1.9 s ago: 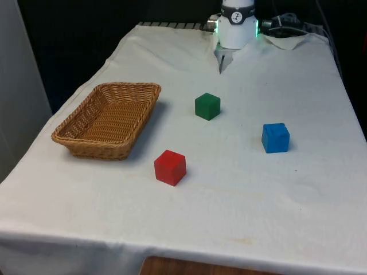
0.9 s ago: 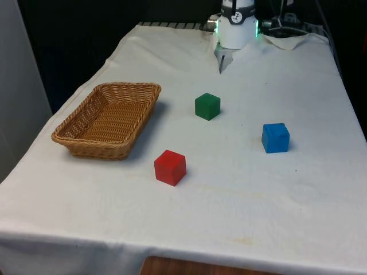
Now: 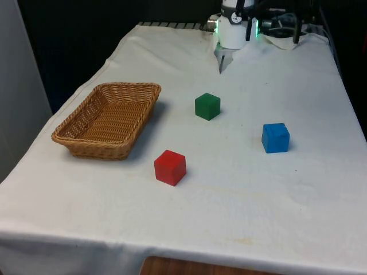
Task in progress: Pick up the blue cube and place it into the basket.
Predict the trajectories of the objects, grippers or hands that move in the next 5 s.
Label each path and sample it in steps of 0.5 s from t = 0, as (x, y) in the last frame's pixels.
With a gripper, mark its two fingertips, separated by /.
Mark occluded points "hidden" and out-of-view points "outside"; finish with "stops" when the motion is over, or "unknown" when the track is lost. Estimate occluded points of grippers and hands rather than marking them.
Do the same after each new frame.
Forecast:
black robot gripper: (248, 41)/(295, 43) (250, 60)/(297, 61) (256, 65)/(302, 65) (263, 83)/(308, 83) (264, 99)/(308, 98) (262, 114)/(305, 111) (259, 125)/(300, 123) (257, 135)/(297, 131) (256, 138)/(296, 134) (259, 140)/(293, 137) (263, 143)/(288, 140)

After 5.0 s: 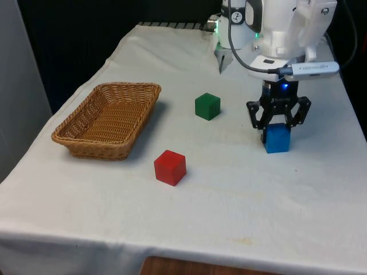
blue cube: (276, 137) (276, 137) (276, 137) (269, 128) (263, 119) (256, 108) (247, 95) (238, 81) (226, 70) (212, 61) (196, 58)
black robot gripper: (263, 143)/(288, 140) (263, 143)/(288, 140) (263, 141)/(288, 138) (256, 132)/(281, 130) (249, 123)/(275, 121) (241, 112)/(268, 112) (233, 99)/(260, 99) (223, 85)/(251, 86) (212, 73)/(239, 75) (198, 64)/(225, 67) (182, 60)/(208, 64)

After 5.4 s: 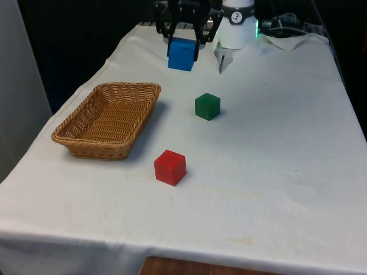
blue cube: (182, 54) (166, 51) (153, 49) (145, 49) (133, 53) (126, 60) (121, 66) (114, 76) (110, 89) (106, 101) (107, 111)
black robot gripper: (169, 56)/(195, 61) (153, 53)/(179, 58) (140, 50)/(165, 56) (132, 49)/(157, 56) (121, 53)/(146, 60) (115, 59)/(139, 66) (110, 66)/(133, 73) (103, 74)/(126, 82) (99, 87)/(120, 95) (95, 99)/(116, 107) (97, 108)/(118, 116)

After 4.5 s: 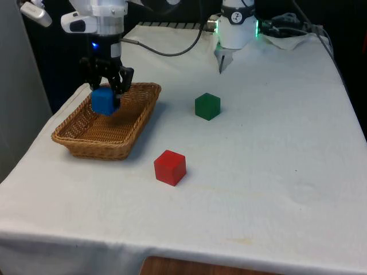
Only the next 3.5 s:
blue cube: (106, 101) (107, 111) (108, 117) stops
black robot gripper: (95, 99)/(116, 107) (97, 108)/(118, 116) (97, 112)/(120, 120) (94, 110)/(122, 118) (91, 103)/(123, 112) (90, 94)/(123, 101) (90, 88)/(125, 96) (89, 87)/(126, 95)

